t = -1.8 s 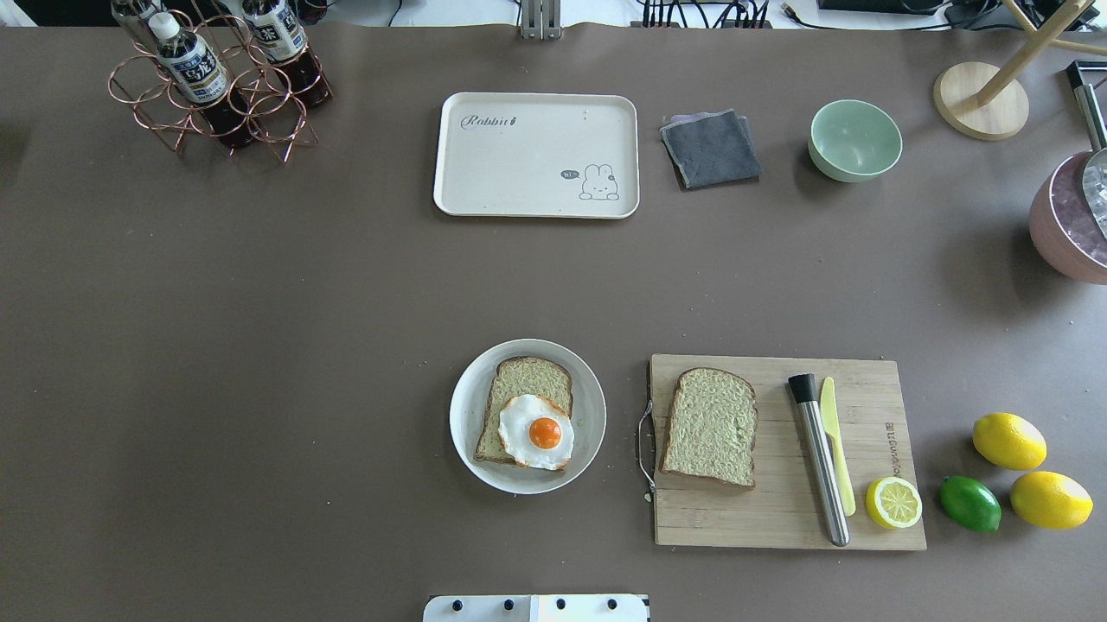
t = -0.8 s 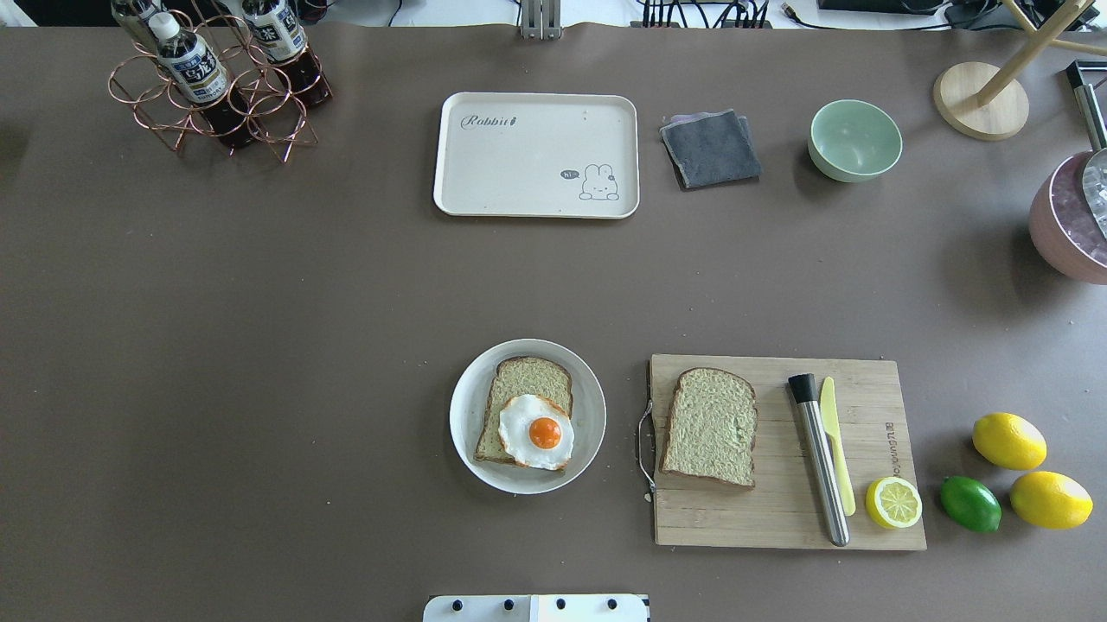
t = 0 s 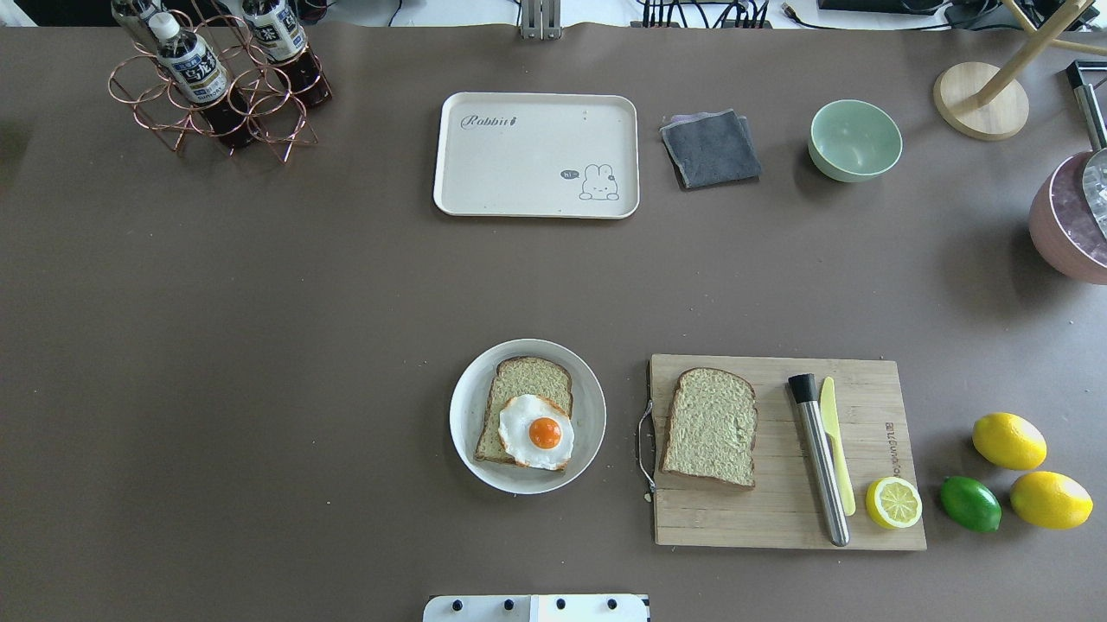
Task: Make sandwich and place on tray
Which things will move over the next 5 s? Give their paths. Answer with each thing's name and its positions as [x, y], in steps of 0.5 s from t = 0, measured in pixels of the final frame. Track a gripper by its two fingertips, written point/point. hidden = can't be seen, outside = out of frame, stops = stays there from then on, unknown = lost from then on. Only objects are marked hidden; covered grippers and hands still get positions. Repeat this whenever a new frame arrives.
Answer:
robot's left gripper: outside outside outside outside outside outside outside outside outside outside [81, 142]/[152, 159]

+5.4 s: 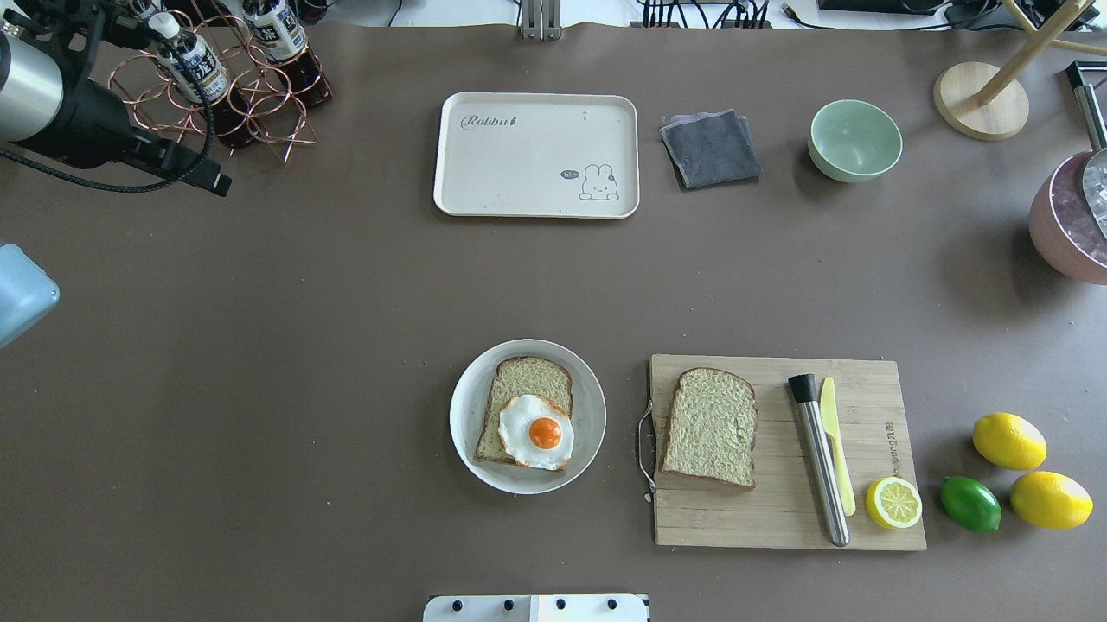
robot's left gripper: [168, 169]/[231, 189] [266, 211]/[330, 221] [309, 224]/[375, 226] [322, 234]/[389, 235] [344, 254]/[410, 258] [354, 273]/[420, 279] stops
robot's right gripper: outside [1095, 178]/outside [965, 203]/[1016, 201] [863, 222]/[919, 226] [783, 261]/[839, 269] [719, 316]/[776, 324] [713, 383]/[770, 387] [717, 418]/[774, 421] [722, 428]/[759, 430] [730, 430]/[755, 431] [725, 421]/[730, 421]

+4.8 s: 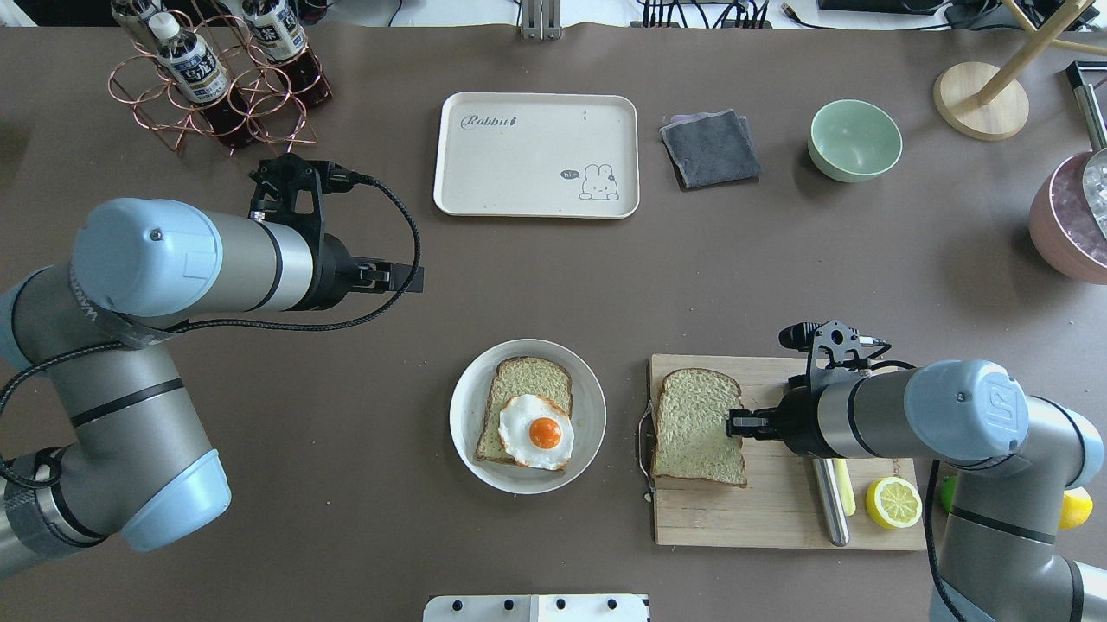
plain bread slice: [699, 428] [684, 401] [616, 389] [548, 377] [534, 401] [527, 415] stops
robot's left gripper: [353, 274]/[418, 279] [354, 274]/[417, 280] [355, 274]/[418, 280] [356, 273]/[421, 279] [356, 273]/[421, 279] [356, 273]/[421, 279] [362, 278]/[427, 283] [410, 332]/[469, 336] [429, 370]/[464, 374] [425, 402]/[458, 407] [438, 407]/[471, 412]
robot's right gripper: [730, 427]/[736, 427] [722, 399]/[726, 399] [669, 371]/[672, 372] [584, 375]/[588, 376] [561, 410]/[565, 411] [563, 412]/[569, 413] [547, 381]/[595, 393] [596, 306]/[648, 327] [632, 275]/[682, 299] [645, 262]/[695, 287] [649, 260]/[698, 286]

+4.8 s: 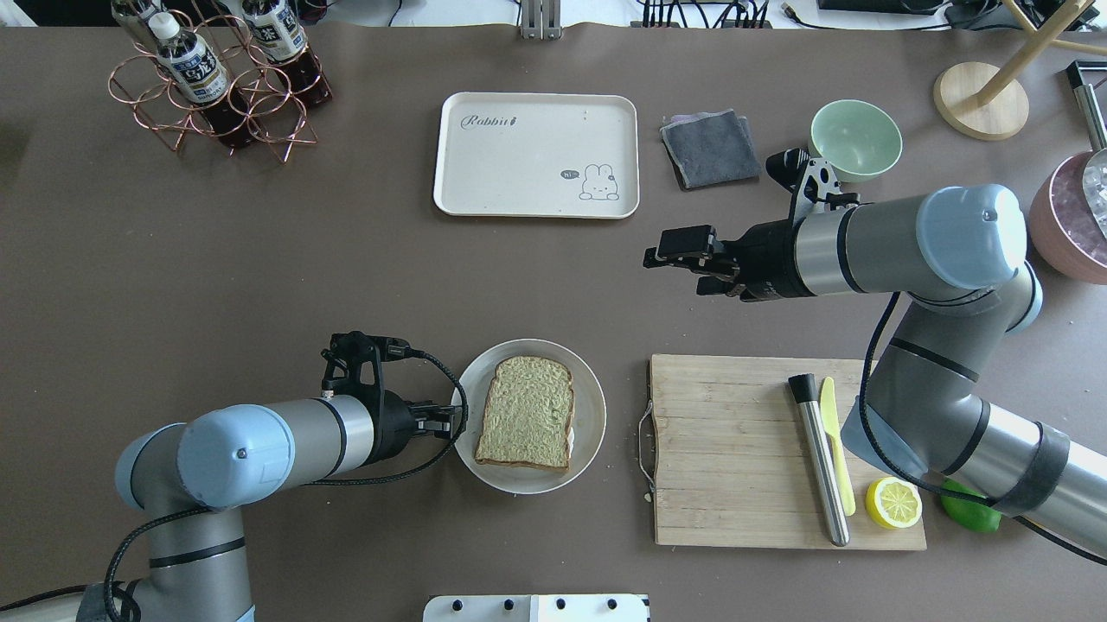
plain bread slice: [526, 413] [526, 413] [524, 419] [522, 432] [526, 427] [531, 395] [543, 331] [560, 269] [551, 186] [548, 136] [548, 121]
round white plate: [528, 416] [528, 416] [528, 420] [531, 425] [533, 418] [536, 387] [546, 326] [558, 262] [547, 181] [541, 132] [541, 120]
egg-topped bread slice: [524, 413] [524, 413] [523, 418] [526, 425] [528, 420] [531, 391] [543, 331] [558, 269] [551, 188] [547, 138] [547, 125]
fried egg: hidden hidden hidden [534, 447] [537, 442] [542, 411] [558, 347] [577, 277] [568, 193] [564, 143] [564, 130]
robot's left gripper: [434, 407]/[467, 412] [441, 408]/[471, 412] [446, 409]/[469, 412] [459, 409]/[461, 409] [459, 402]/[461, 402] [456, 375]/[458, 375] [467, 335]/[469, 335] [488, 292]/[490, 291] [483, 220]/[484, 219] [487, 168]/[488, 167] [489, 159]/[491, 158]
robot's right gripper: [648, 260]/[697, 285] [655, 263]/[704, 288] [658, 264]/[707, 289] [663, 267]/[711, 292] [663, 267]/[712, 292] [663, 267]/[712, 292] [707, 249]/[755, 276] [766, 234]/[813, 260] [774, 228]/[821, 255] stops

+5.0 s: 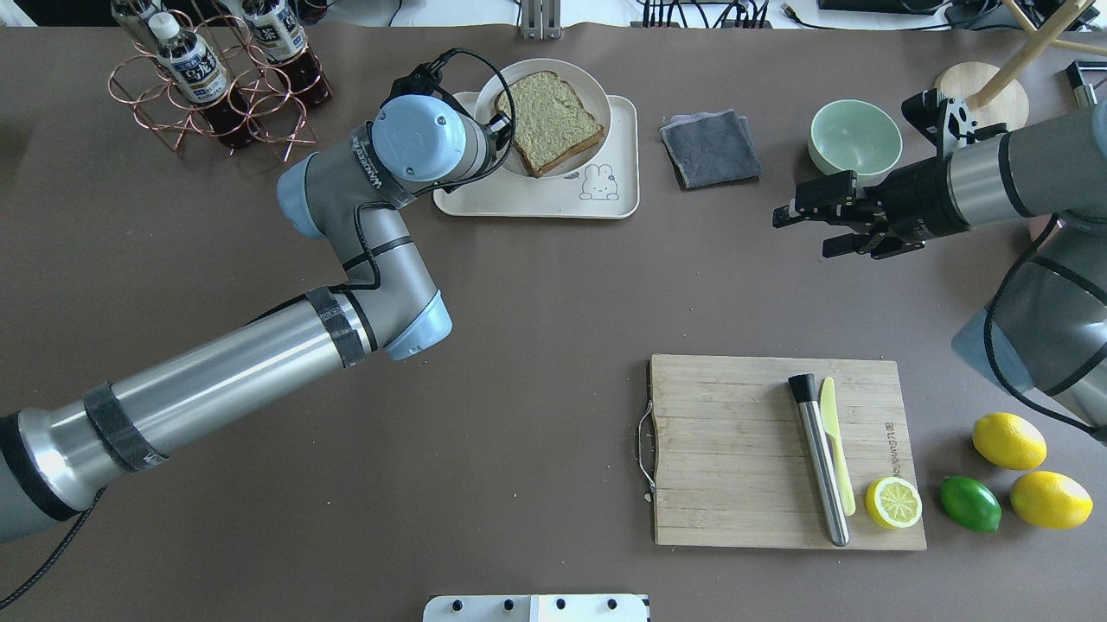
plain bread slice: [548, 121] [546, 133] [543, 144] stops
round white plate: [541, 119] [539, 131] [536, 141] stops
egg-topped bread slice: [547, 124] [545, 136] [541, 146] stops
fried egg: [564, 130] [562, 141] [558, 151] stops
robot's left gripper: [490, 159]/[491, 158] [486, 166]/[487, 165] [480, 173]/[481, 172] [468, 182]/[483, 170] [462, 164]/[479, 151] [408, 165]/[452, 136] [297, 162]/[361, 145] [97, 132]/[179, 135] outside outside outside
robot's right gripper: [775, 221]/[822, 249] [775, 221]/[822, 248] [776, 222]/[823, 249] [777, 222]/[823, 249] [781, 218]/[827, 245] [800, 200]/[845, 230] [866, 178]/[915, 203] [985, 185]/[1044, 190] outside outside outside

